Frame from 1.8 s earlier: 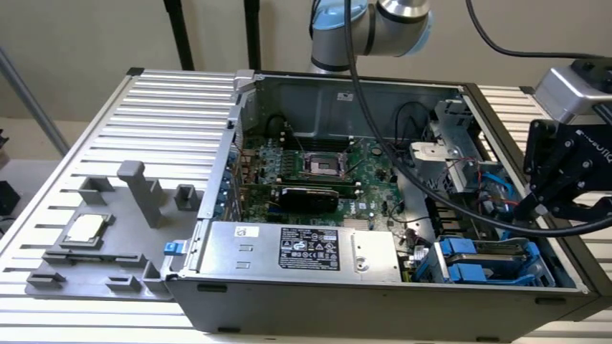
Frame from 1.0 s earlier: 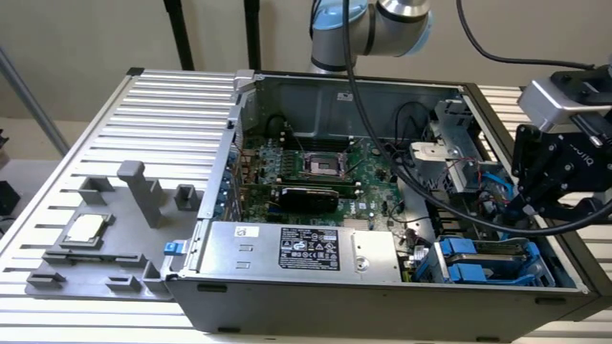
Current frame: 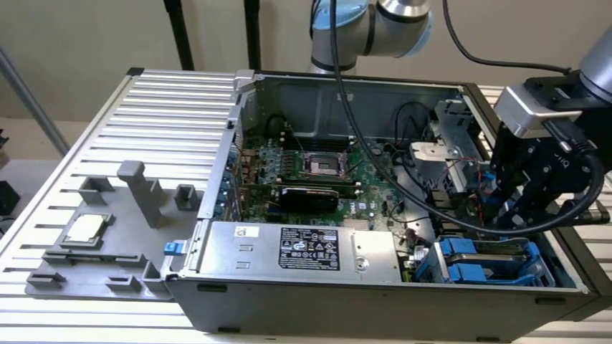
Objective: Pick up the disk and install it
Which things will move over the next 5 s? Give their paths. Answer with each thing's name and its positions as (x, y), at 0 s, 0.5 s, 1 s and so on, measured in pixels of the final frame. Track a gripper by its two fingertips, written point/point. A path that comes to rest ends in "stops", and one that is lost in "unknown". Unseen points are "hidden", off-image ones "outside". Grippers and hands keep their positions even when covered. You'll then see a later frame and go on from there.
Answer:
gripper: (497, 210)/(504, 222) (491, 209)/(502, 229) (497, 221)/(509, 241) (504, 230)/(517, 252) (514, 230)/(527, 252) (521, 227)/(535, 249) (524, 225)/(537, 247) (525, 225)/(539, 247) (525, 226)/(539, 247) (528, 231)/(535, 243) (530, 235)/(533, 240)

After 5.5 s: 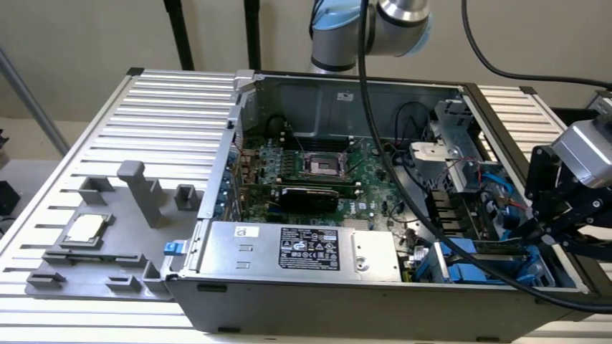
gripper: (527, 235)/(530, 240) (517, 235)/(520, 240) (497, 232)/(500, 237) (493, 231)/(496, 236) (493, 232)/(496, 238) (494, 234)/(497, 239) (496, 235)/(499, 240) (499, 235)/(501, 241) (502, 236)/(504, 242) stops

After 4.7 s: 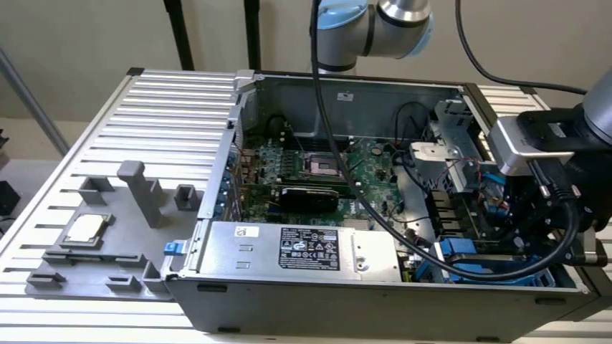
gripper: (507, 239)/(509, 244) (505, 238)/(508, 244) (503, 238)/(506, 243) (503, 238)/(505, 243) (503, 239)/(505, 244) (502, 241)/(504, 246) (502, 241)/(504, 246) (502, 237)/(507, 249) (500, 234)/(505, 246) (483, 233)/(487, 245) (474, 235)/(476, 243)

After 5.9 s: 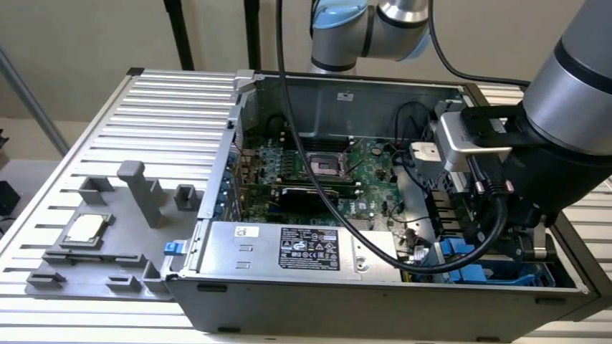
gripper: (475, 239)/(475, 239) (475, 239)/(475, 239) (475, 239)/(475, 239) (477, 236)/(478, 236) (487, 225)/(487, 226) (494, 217)/(495, 220) (501, 208)/(509, 227) (509, 207)/(519, 229) (505, 206)/(515, 228) (502, 205)/(512, 226) (502, 209)/(508, 223)

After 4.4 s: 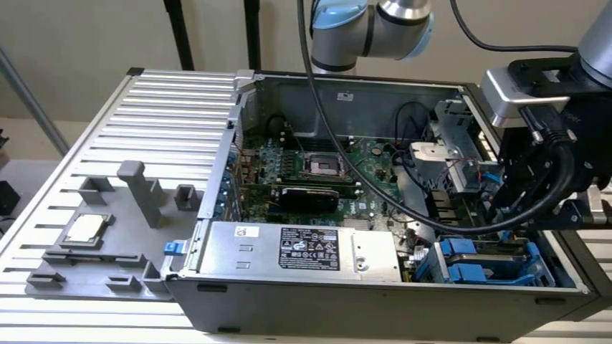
gripper: (502, 205)/(512, 226) (501, 207)/(509, 224) (503, 213)/(506, 221) (502, 216)/(505, 221) (494, 217)/(496, 222) (491, 222)/(493, 227) (489, 227)/(491, 232) (490, 229)/(492, 234) (490, 232)/(493, 237) stops

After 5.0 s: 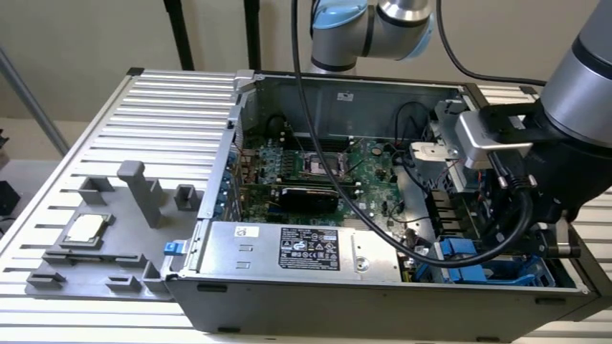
gripper: (491, 236)/(493, 241) (491, 237)/(494, 242) (491, 238)/(493, 243) (491, 238)/(493, 243) (490, 236)/(492, 241) (490, 236)/(492, 241) (489, 238)/(491, 243) (488, 238)/(491, 244) (488, 233)/(492, 244) (480, 231)/(484, 242) (478, 231)/(480, 238)

